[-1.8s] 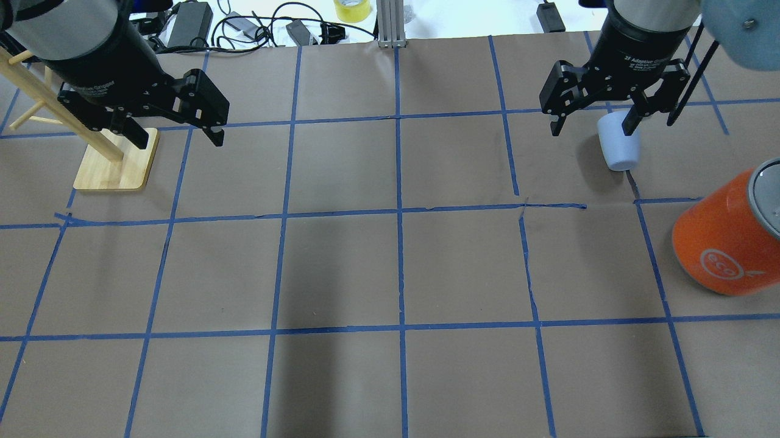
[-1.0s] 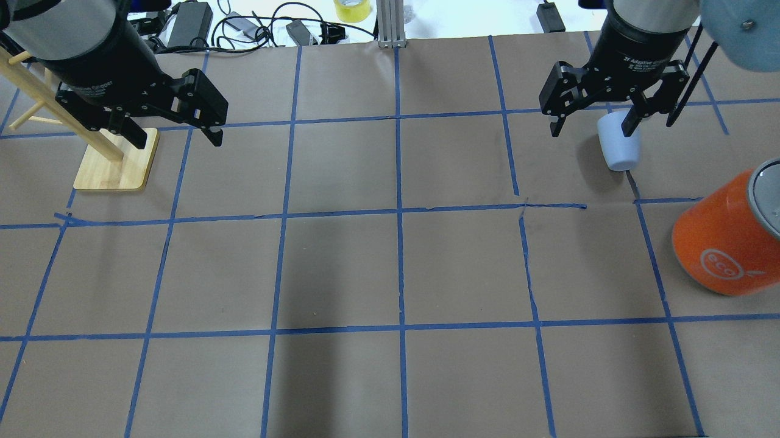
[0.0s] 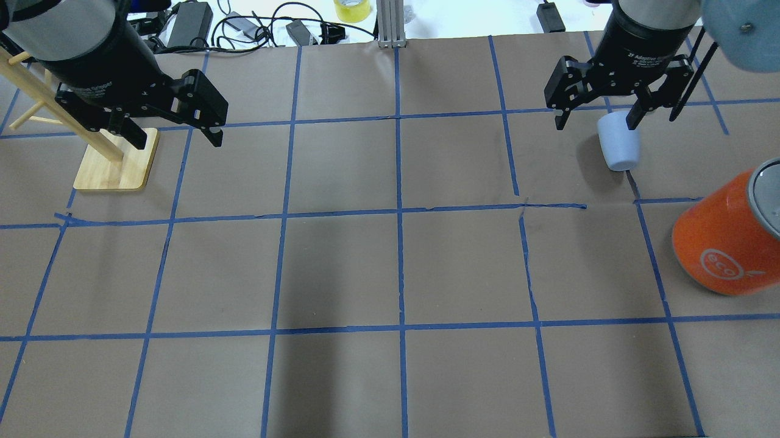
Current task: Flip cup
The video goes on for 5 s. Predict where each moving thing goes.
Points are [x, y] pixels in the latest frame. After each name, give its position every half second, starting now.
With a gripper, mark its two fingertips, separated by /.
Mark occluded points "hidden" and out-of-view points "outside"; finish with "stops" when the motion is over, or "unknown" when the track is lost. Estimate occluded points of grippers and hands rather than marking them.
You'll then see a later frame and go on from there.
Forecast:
light blue cup: [619, 141] [619, 141] [619, 141] [619, 141] [619, 141] [619, 141] [617, 139] [613, 134] [537, 131] [445, 139] [407, 154]
robot's right gripper: [559, 125]/[625, 126] [566, 126]/[628, 128] [587, 129]/[640, 135] [596, 137]/[646, 139] [593, 139]/[640, 142] [597, 140]/[641, 144] [596, 141]/[638, 145] [589, 128]/[626, 131] [507, 128]/[540, 116] [427, 161]/[442, 132] [384, 190]/[386, 158]

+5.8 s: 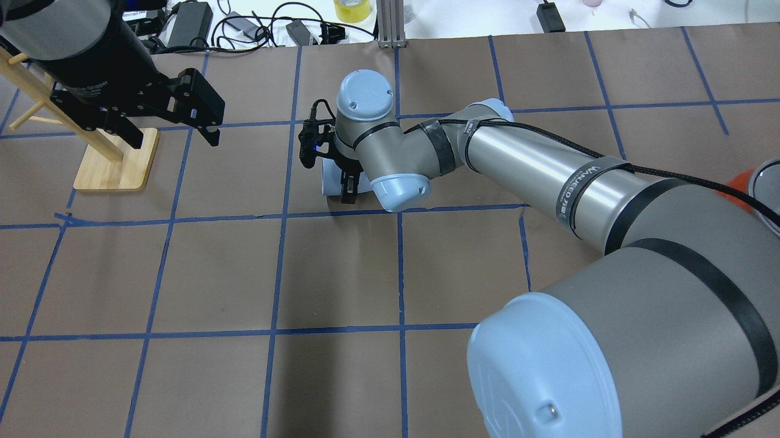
robot's left gripper: [143, 143]/[212, 139] [143, 143]/[212, 140] [144, 144]/[213, 140] [146, 140]/[211, 134] [170, 145]/[225, 140] [225, 166]/[261, 154] [271, 166]/[296, 152] [290, 165]/[311, 151] [305, 175]/[321, 158] [320, 181]/[336, 159] [335, 177]/[346, 159]
robot's right gripper: [348, 195]/[350, 164] [347, 193]/[350, 161] [346, 190]/[352, 151] [385, 157]/[408, 119] [499, 133]/[544, 113] [556, 125]/[614, 120] [575, 120]/[643, 120] [566, 121]/[631, 123] [564, 125]/[628, 127] [566, 126]/[630, 127] [566, 119]/[630, 120]

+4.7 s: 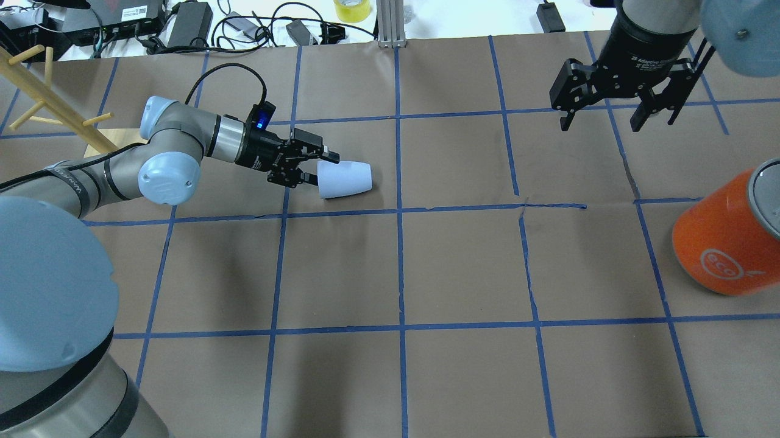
light blue cup: [344, 179] [343, 174] [343, 169] [343, 164] [290, 167] [250, 163] [226, 153] stops
robot's left gripper: [327, 182]/[342, 160] [342, 171]/[347, 161] [344, 160]/[345, 158] [330, 154]/[332, 153] [278, 158]/[280, 157] [245, 146]/[247, 146] [233, 147]/[235, 148] [224, 151]/[241, 151] [214, 133]/[250, 136] [192, 112]/[237, 118] [162, 115]/[214, 123]

